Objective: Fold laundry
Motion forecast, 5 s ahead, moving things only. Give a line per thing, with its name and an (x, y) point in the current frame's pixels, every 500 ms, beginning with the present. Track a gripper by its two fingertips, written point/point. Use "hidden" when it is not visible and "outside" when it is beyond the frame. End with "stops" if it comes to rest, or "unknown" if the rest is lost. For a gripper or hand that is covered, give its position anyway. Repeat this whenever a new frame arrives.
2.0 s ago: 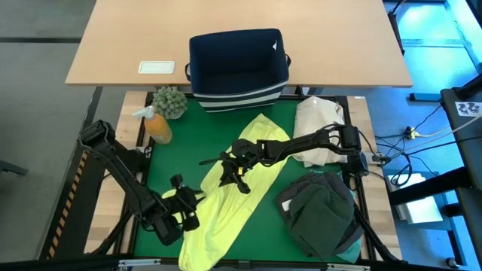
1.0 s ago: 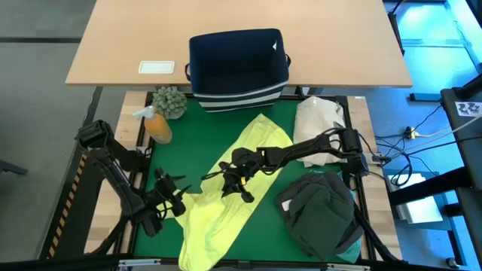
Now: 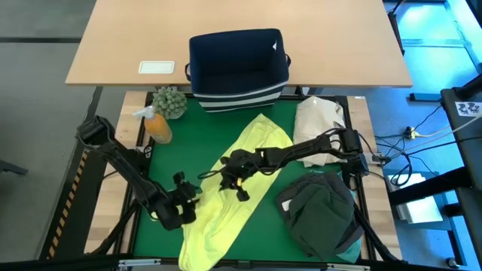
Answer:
robot's left gripper: (200, 190)/(203, 199) (212, 192)/(213, 202) (208, 186)/(209, 196) (201, 180)/(202, 190) (207, 190)/(207, 200) (213, 200)/(211, 210) (207, 196)/(206, 205) (212, 197)/(211, 206) (215, 205)/(212, 214) (212, 208)/(212, 209) (209, 210)/(209, 210)
robot's right gripper: (218, 191)/(218, 191) (215, 182)/(215, 181) (214, 195)/(214, 195) (214, 202)/(214, 201) (213, 200)/(213, 199) (210, 193)/(210, 192) (213, 201)/(213, 200) (213, 203)/(213, 202) (213, 203)/(213, 203) (214, 197)/(213, 196) (217, 199)/(214, 192)

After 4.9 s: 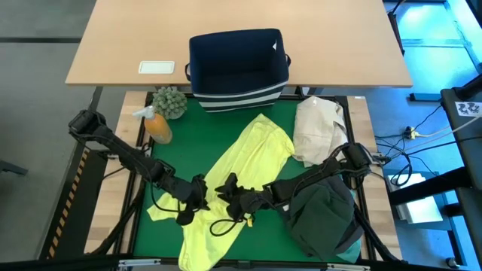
robot's left gripper: (210, 209)/(210, 210) (209, 209)/(209, 210) (207, 210)/(207, 211) (205, 212)/(205, 213) (197, 199)/(197, 199) (173, 198)/(173, 198) (151, 218)/(151, 218) (151, 204)/(151, 204) (148, 196)/(150, 199) (165, 199)/(168, 204) (169, 208)/(170, 213)
robot's right gripper: (217, 195)/(215, 189) (214, 205)/(213, 202) (217, 201)/(217, 201) (223, 203)/(223, 203) (222, 180)/(222, 180) (222, 169)/(222, 169) (223, 162)/(223, 162) (231, 164)/(231, 164) (237, 165)/(237, 165) (241, 184)/(241, 184) (253, 183)/(253, 183)

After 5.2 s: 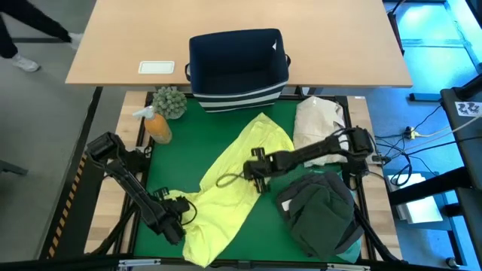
robot's left gripper: (170, 210)/(172, 214) (184, 222)/(185, 227) (183, 213)/(184, 218) (194, 231)/(195, 237) (215, 240)/(214, 245) (222, 229)/(221, 234) (222, 228)/(221, 233) (223, 226)/(222, 231) (226, 221)/(225, 226) (215, 230)/(214, 235) (215, 241)/(213, 247)
robot's right gripper: (253, 171)/(253, 171) (249, 149)/(249, 149) (248, 173)/(248, 173) (251, 231)/(250, 230) (253, 244)/(248, 235) (252, 243)/(246, 233) (250, 241)/(245, 233) (251, 241)/(245, 233) (245, 236)/(240, 228) (243, 233)/(240, 227) (243, 232)/(240, 226)

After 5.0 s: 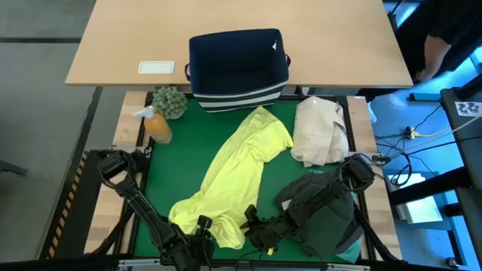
robot's left gripper: (215, 241)/(213, 247) (219, 237)/(215, 248) (225, 232)/(221, 243) (224, 233)/(222, 238) (224, 236)/(224, 236) (222, 241)/(222, 242) (218, 243)/(218, 243) (214, 242)/(214, 242) (212, 232)/(212, 232) (214, 220)/(214, 220) (220, 212)/(220, 212)
robot's right gripper: (243, 232)/(240, 226) (243, 231)/(240, 225) (243, 231)/(240, 225) (243, 231)/(240, 225) (244, 227)/(241, 221) (244, 219)/(242, 214) (250, 203)/(250, 203) (254, 198)/(254, 198) (255, 196)/(255, 196) (258, 191)/(258, 191) (256, 204)/(256, 201)

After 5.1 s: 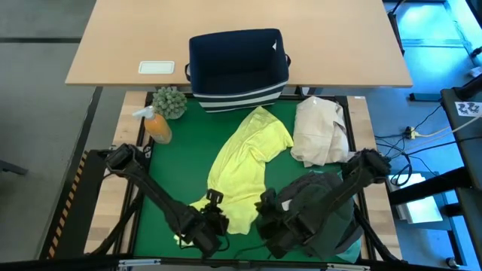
robot's left gripper: (222, 212)/(222, 212) (231, 204)/(231, 204) (237, 200)/(237, 200) (233, 196)/(233, 196) (233, 204)/(233, 204) (234, 210)/(234, 210) (227, 213)/(226, 216) (208, 217)/(206, 224) (198, 238)/(196, 245) (194, 228)/(192, 240) (196, 217)/(196, 230)
robot's right gripper: (256, 207)/(255, 203) (239, 232)/(237, 226) (235, 229)/(233, 223) (241, 220)/(239, 216) (244, 221)/(241, 217) (244, 219)/(241, 208) (249, 221)/(247, 209) (256, 233)/(253, 220) (262, 231)/(260, 218) (256, 234)/(254, 221) (249, 229)/(248, 219)

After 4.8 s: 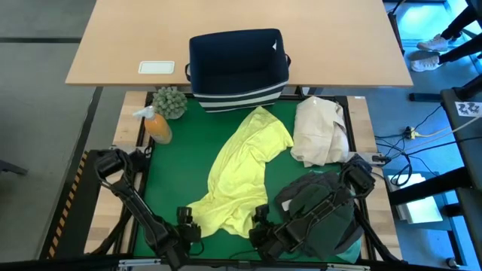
neon yellow shirt: (237, 178) (239, 176) (239, 180) (239, 205) (242, 209) (242, 194) (244, 176) (246, 158) stops
robot's left gripper: (193, 224)/(192, 237) (197, 210)/(197, 220) (187, 236)/(187, 236) (185, 268)/(184, 268) outside (197, 217)/(197, 217) (204, 159)/(204, 159) (214, 133)/(214, 133) (218, 120)/(219, 127) (219, 177)/(219, 185) (224, 179)/(224, 187)
robot's right gripper: (250, 231)/(249, 218) (249, 224)/(249, 223) (253, 236)/(253, 235) (266, 264)/(266, 263) (272, 268)/(272, 268) (275, 212)/(275, 211) (270, 164)/(270, 164) (276, 149)/(276, 148) (281, 145)/(285, 139) (259, 188)/(261, 181) (254, 190)/(255, 189)

